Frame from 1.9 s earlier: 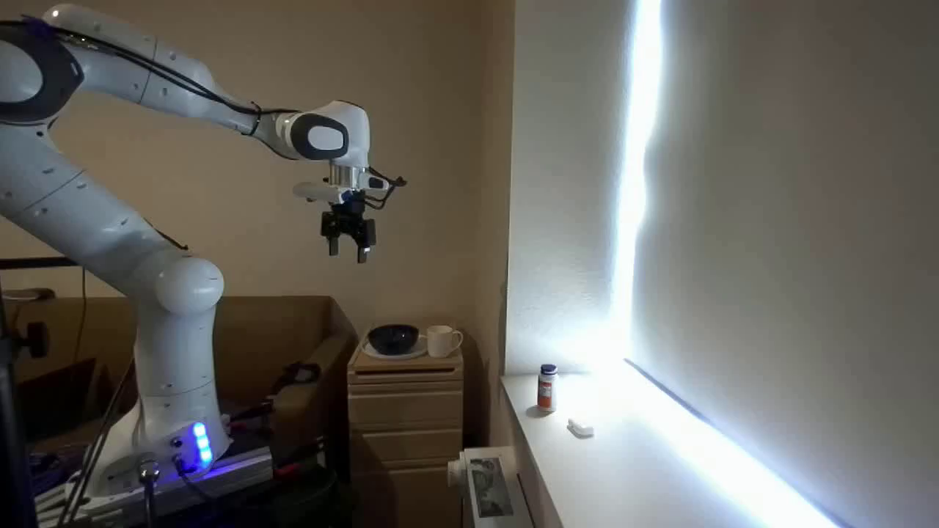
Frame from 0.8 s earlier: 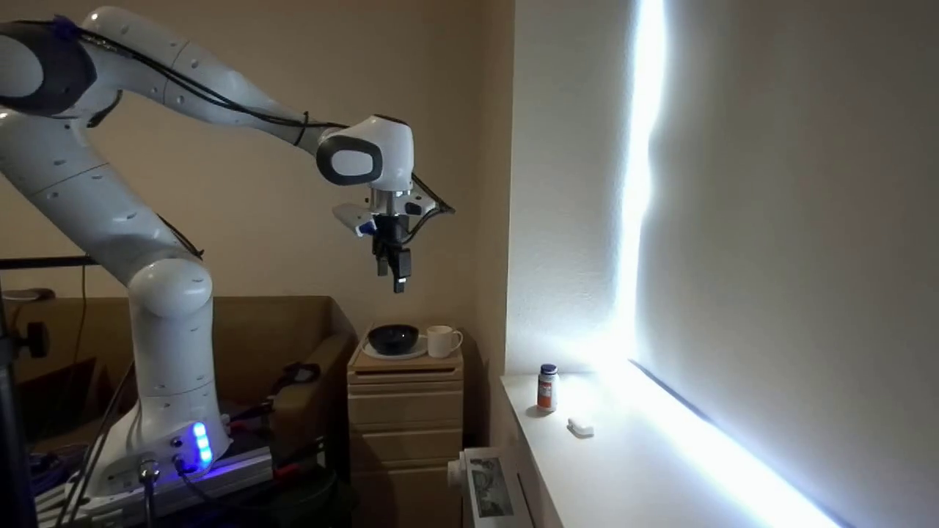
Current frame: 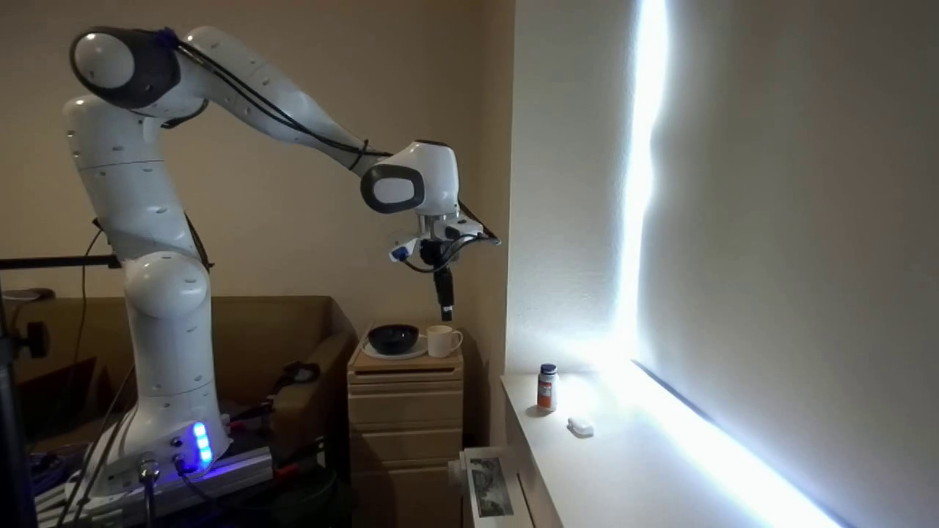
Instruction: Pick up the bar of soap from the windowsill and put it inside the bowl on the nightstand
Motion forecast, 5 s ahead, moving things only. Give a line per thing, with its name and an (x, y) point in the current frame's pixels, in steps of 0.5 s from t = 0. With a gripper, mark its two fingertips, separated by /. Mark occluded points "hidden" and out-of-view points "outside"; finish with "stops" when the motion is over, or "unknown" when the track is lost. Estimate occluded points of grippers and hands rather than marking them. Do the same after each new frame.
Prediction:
gripper: (448, 318)/(443, 303) (498, 347)/(501, 329) (507, 360)/(519, 343) (546, 377)/(567, 360) (544, 385)/(568, 369) (549, 402)/(580, 390) (561, 407)/(594, 395) (558, 422)/(593, 412) (558, 430)/(593, 421) (560, 433)/(590, 425) (565, 432)/(584, 428)

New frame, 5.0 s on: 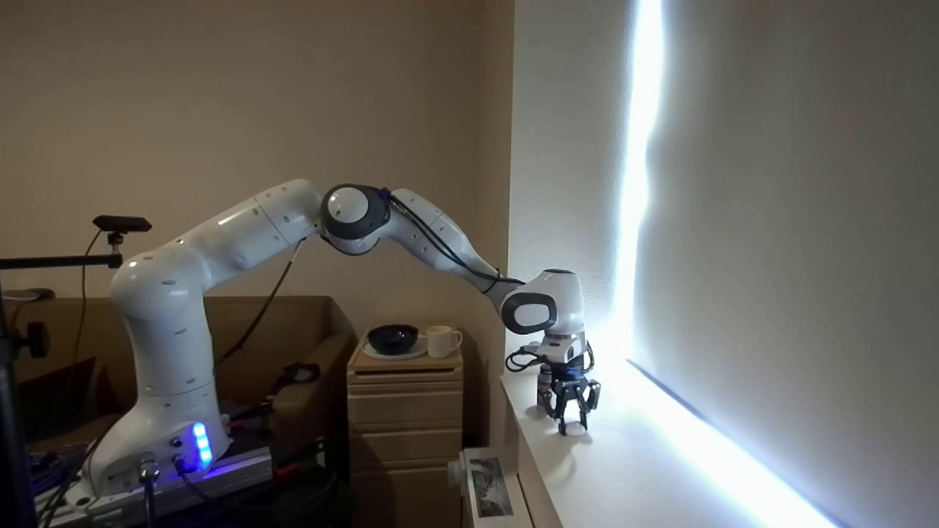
white bar of soap: (577, 428) (585, 398) (558, 361) (524, 347) (483, 326) (457, 311) (410, 298) (385, 302) (376, 314) (385, 323) (393, 331)
gripper: (565, 432)/(584, 428) (580, 406)/(595, 397) (553, 366)/(562, 355) (538, 364)/(544, 354) (480, 330)/(481, 323) (467, 317)/(465, 311) (407, 301)/(402, 296) (398, 303)/(393, 298) (380, 322)/(373, 318) (392, 327)/(386, 323) (399, 335)/(395, 330)

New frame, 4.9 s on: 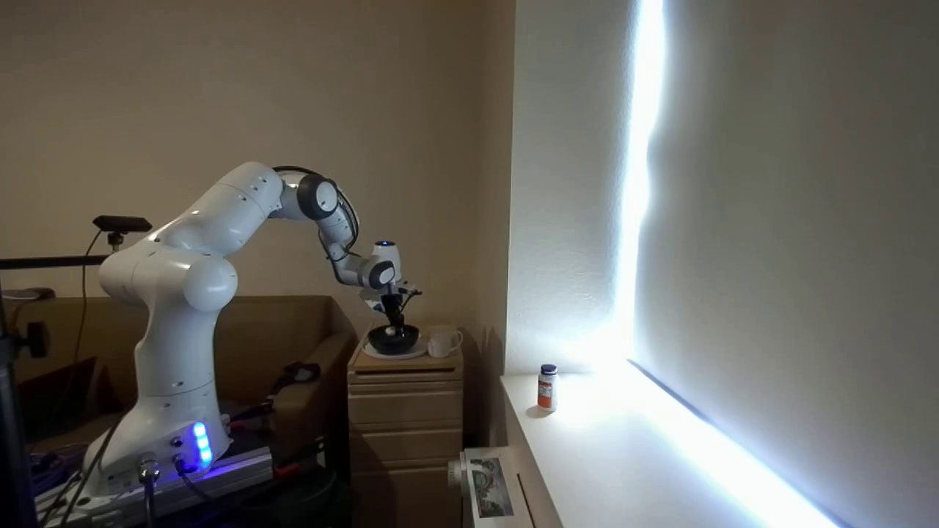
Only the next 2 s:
gripper: (399, 335)/(394, 329) (399, 338)/(394, 332) (397, 345)/(393, 340) (399, 348)/(393, 340) (398, 323)/(390, 310)

